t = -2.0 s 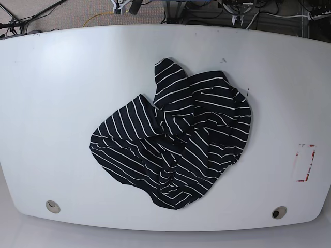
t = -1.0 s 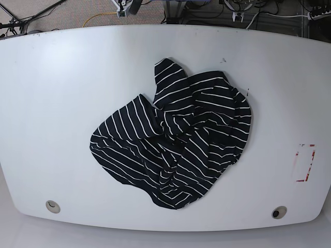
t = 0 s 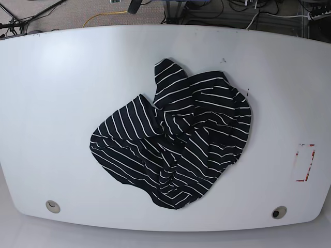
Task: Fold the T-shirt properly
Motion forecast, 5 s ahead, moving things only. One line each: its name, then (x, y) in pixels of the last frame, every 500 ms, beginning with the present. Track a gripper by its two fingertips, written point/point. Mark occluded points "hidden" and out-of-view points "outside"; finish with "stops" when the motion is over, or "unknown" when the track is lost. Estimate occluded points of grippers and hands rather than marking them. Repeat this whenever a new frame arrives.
robot's left gripper: (256, 7)/(241, 3) (265, 7)/(248, 2) (269, 23)/(251, 18) (271, 64)/(251, 60) (275, 90)/(244, 87) (270, 93)/(240, 91) (252, 95)/(221, 89) (247, 93)/(218, 89) (257, 94)/(227, 94) (262, 100)/(233, 102) (255, 104)/(228, 109)
robot's right gripper: outside outside outside (134, 19)/(131, 20) (142, 34)/(138, 35) (139, 35)/(136, 36) (111, 22)/(108, 23) (99, 38)/(96, 38) (107, 53)/(104, 54) (107, 56)/(104, 57) (106, 63)/(102, 63)

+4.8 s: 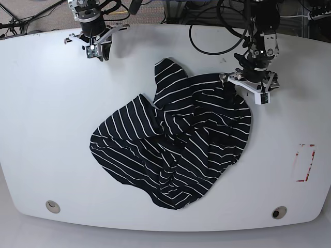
navy T-shirt with white stripes: (176, 137) (176, 138) (179, 135) (199, 121) (216, 111) (217, 111) (217, 111) (217, 111) (218, 110) (219, 109) (211, 114)
robot's left gripper: (258, 102)/(231, 106) (240, 111)/(231, 113) (255, 97)/(254, 97) (290, 89)/(289, 89) (307, 77)/(306, 77) (308, 77)/(307, 77) (308, 77)/(307, 77) (308, 77)/(307, 77) (304, 77)/(303, 77) (306, 77)/(305, 77) (317, 100)/(316, 100)
robot's right gripper: (106, 60)/(103, 60) (105, 62)/(102, 63) (100, 89)/(92, 90) (114, 129)/(101, 132) (129, 150)/(111, 154) (146, 157)/(130, 160) (148, 158)/(132, 160) (134, 165)/(119, 167) (148, 158)/(132, 159) (145, 159)/(143, 159) (113, 172)/(112, 172)

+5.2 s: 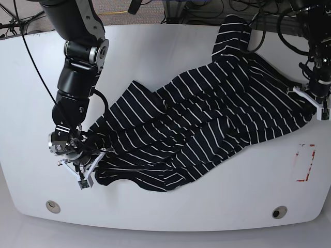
navy T-shirt with white stripes: (204, 117) (202, 127) (195, 175) (188, 201) (187, 151) (189, 120) (190, 114) (191, 108) stops
robot's left gripper: (312, 119)/(311, 119) (312, 160)/(311, 160) outside outside (320, 136)/(319, 136) (314, 90)/(313, 90) (313, 83)/(312, 83) (313, 83)/(312, 83) (313, 83)/(312, 82) (309, 80)/(308, 80) (309, 81)/(308, 81)
robot's right gripper: (99, 171)/(98, 171) (82, 182)/(80, 182) (63, 224)/(61, 224) (45, 224)/(44, 224) (63, 145)/(62, 146) (75, 93)/(74, 93) (79, 81)/(77, 81) (89, 83)/(63, 86) (101, 128)/(75, 135) (123, 143)/(101, 150) (134, 140)/(116, 144)

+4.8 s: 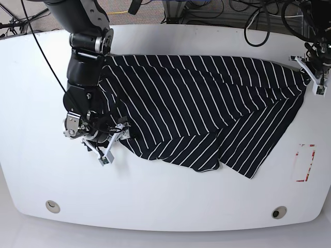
navy T-shirt with white stripes: (191, 107) (191, 107) (187, 120) (186, 157) (186, 200) (181, 208) (172, 173) (171, 139) (177, 121) (178, 111) (177, 106)
robot's left gripper: (309, 81)/(308, 81) (310, 81)/(309, 81) (314, 107)/(313, 107) (320, 169)/(319, 169) outside outside/(330, 239) (301, 173)/(300, 173) (298, 109)/(297, 109) (295, 82)/(294, 81) (297, 65)/(296, 65) (309, 63)/(289, 54)
robot's right gripper: (131, 139)/(110, 145) (138, 140)/(132, 142) (112, 154)/(111, 154) (81, 203)/(80, 204) outside outside (44, 180)/(42, 180) (54, 122)/(53, 122) (72, 83)/(71, 83) (77, 57)/(77, 57) (80, 52)/(70, 55)

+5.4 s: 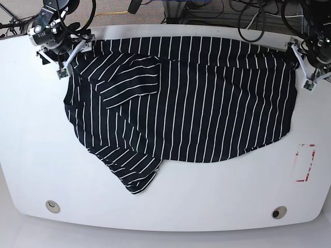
navy T-shirt with white stripes: (177, 101) (177, 101) (177, 101) (177, 101) (177, 101) (177, 101) (178, 101) (182, 101) (186, 101) (184, 105) (176, 113)
robot's left gripper: (318, 81)/(295, 69) outside/(309, 97) (314, 134)/(292, 131) (301, 134)/(282, 136) (291, 133)/(273, 134) (277, 132)/(276, 132) (277, 132)/(276, 132) (287, 129)/(286, 129) (287, 129)/(286, 129) (287, 129)/(286, 129) (292, 150)/(291, 150)
robot's right gripper: (86, 55)/(63, 60) (73, 74)/(50, 77) (68, 103)/(45, 107) (70, 109)/(48, 111) (68, 113)/(46, 115) (73, 140)/(54, 138) (85, 145)/(70, 140) (89, 141)/(84, 139) (100, 146)/(88, 141) (98, 140)/(98, 140) (73, 141)/(72, 141)

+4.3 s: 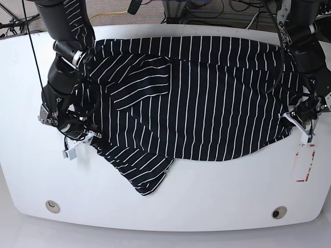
navy T-shirt with white stripes: (187, 101) (179, 110) (176, 133) (186, 205) (173, 212) (172, 156) (181, 120) (184, 106) (182, 102) (180, 98) (179, 96)
robot's left gripper: (287, 129)/(286, 129) (291, 137)/(289, 137) (294, 175)/(292, 175) outside/(330, 247) outside/(330, 238) (311, 161)/(310, 161) (303, 99)/(302, 99) (304, 84)/(303, 84) (322, 84)/(298, 74) (306, 91)/(282, 81) (294, 79)/(271, 70)
robot's right gripper: (103, 145)/(94, 142) (83, 135)/(83, 135) (64, 169)/(63, 169) (33, 246)/(33, 246) outside (35, 158)/(35, 158) (61, 100)/(60, 100) (68, 76)/(67, 76) (67, 68)/(53, 71) (58, 84)/(39, 88) (83, 93)/(64, 98)

